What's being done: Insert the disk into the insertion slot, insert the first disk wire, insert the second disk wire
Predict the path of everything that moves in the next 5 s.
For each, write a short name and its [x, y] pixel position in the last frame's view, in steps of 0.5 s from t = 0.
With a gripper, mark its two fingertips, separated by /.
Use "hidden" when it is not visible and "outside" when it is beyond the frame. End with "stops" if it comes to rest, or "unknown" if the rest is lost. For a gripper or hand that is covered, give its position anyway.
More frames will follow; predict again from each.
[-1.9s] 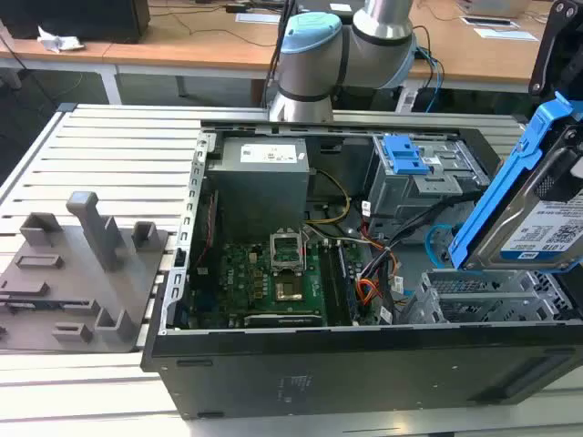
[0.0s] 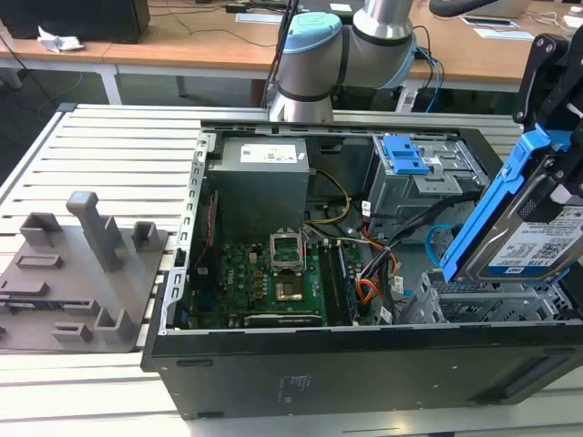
hard disk in blue caddy: [532, 213] [528, 218] [526, 221] [524, 223] [521, 227] [516, 223] [511, 214] [513, 210] [511, 213] [508, 218] [506, 223]
gripper: [510, 191]/[527, 215] [507, 195]/[523, 220] [505, 198]/[521, 223] [503, 201]/[519, 226] [500, 205]/[516, 229] [499, 205]/[515, 229] [493, 193]/[507, 216] [495, 189]/[509, 211] [494, 192]/[508, 215] [491, 198]/[505, 220] [489, 204]/[502, 226]

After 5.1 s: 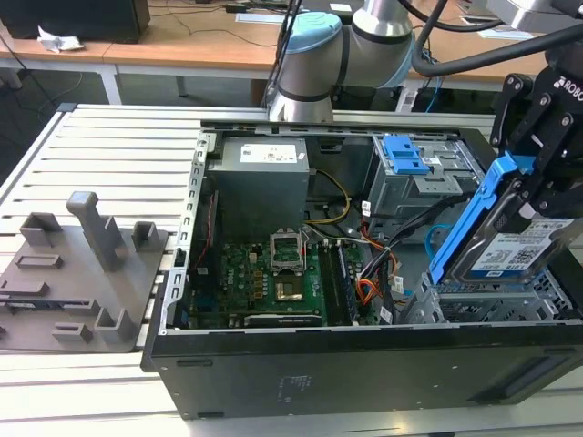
hard disk in blue caddy: [506, 224] [503, 230] [499, 237] [492, 246] [486, 256] [476, 277] [468, 299] stops
gripper: [489, 205]/[502, 227] [488, 208]/[501, 230] [484, 215]/[496, 238] [478, 224]/[490, 246] [470, 237]/[481, 258] [467, 241]/[478, 263] [466, 238]/[480, 265] [469, 247]/[474, 257] [473, 251]/[473, 252] [484, 254]/[485, 255] [484, 261]/[484, 262]

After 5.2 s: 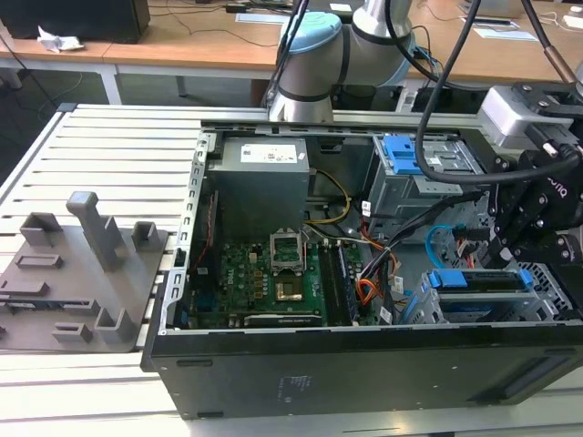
gripper: [487, 262]/[487, 263] [487, 262]/[488, 263] [488, 262]/[488, 263] [487, 262]/[488, 264] [484, 255]/[493, 271] [489, 253]/[497, 269] [478, 224]/[486, 239] [472, 217]/[479, 231] [470, 222]/[476, 235] [469, 225]/[474, 237] [471, 229]/[473, 233]

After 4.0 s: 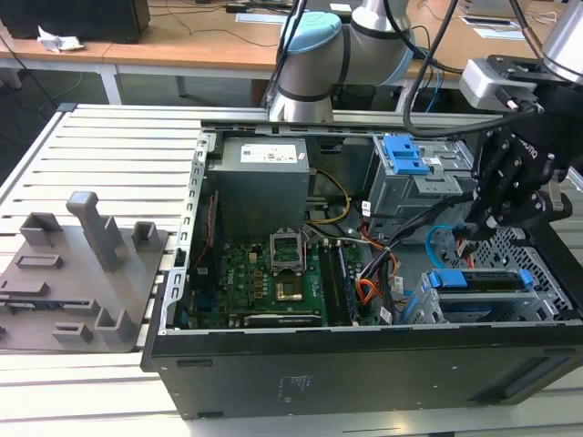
multicoloured disk power wire: [466, 249] [469, 251] [471, 253] [474, 255] [476, 258] stops
gripper: [470, 222]/[476, 235] [469, 225]/[474, 237] [471, 229]/[473, 233] [482, 242]/[484, 246] [489, 257]/[492, 262] [492, 261]/[494, 266] stops

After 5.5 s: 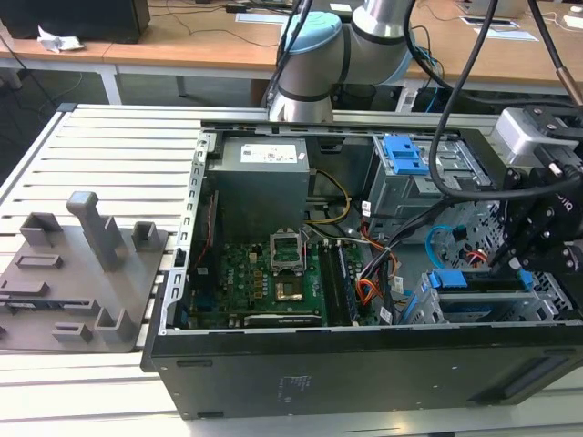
gripper: [495, 267]/[497, 272] [496, 267]/[498, 272] [498, 261]/[503, 271] [503, 253]/[505, 257] [496, 255]/[496, 255] [496, 255]/[496, 255] [494, 252]/[497, 258] [491, 247]/[500, 262] [484, 235]/[493, 250] [467, 226]/[475, 240] [455, 226]/[463, 240]

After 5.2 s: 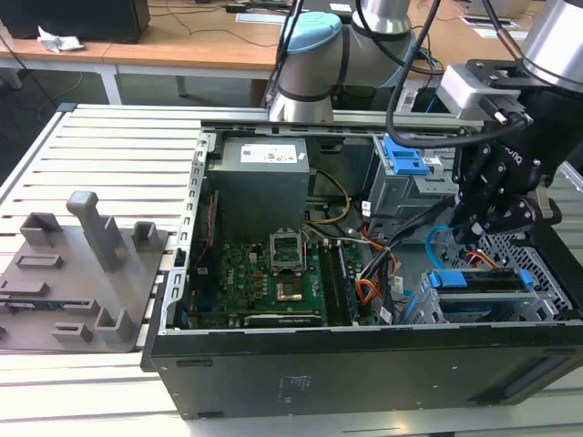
blue SATA data cable: [440, 242] [440, 242] [440, 242] [443, 246] [447, 249] [452, 250] [456, 250] stops
gripper: [453, 226]/[461, 240] [449, 229]/[457, 243] [451, 234]/[454, 238] [455, 241]/[458, 246] [466, 257]/[469, 262] [474, 262]/[478, 267] [476, 263]/[479, 268] [479, 265]/[482, 270] [478, 267]/[480, 272] [477, 268]/[480, 273] [482, 256]/[488, 267]

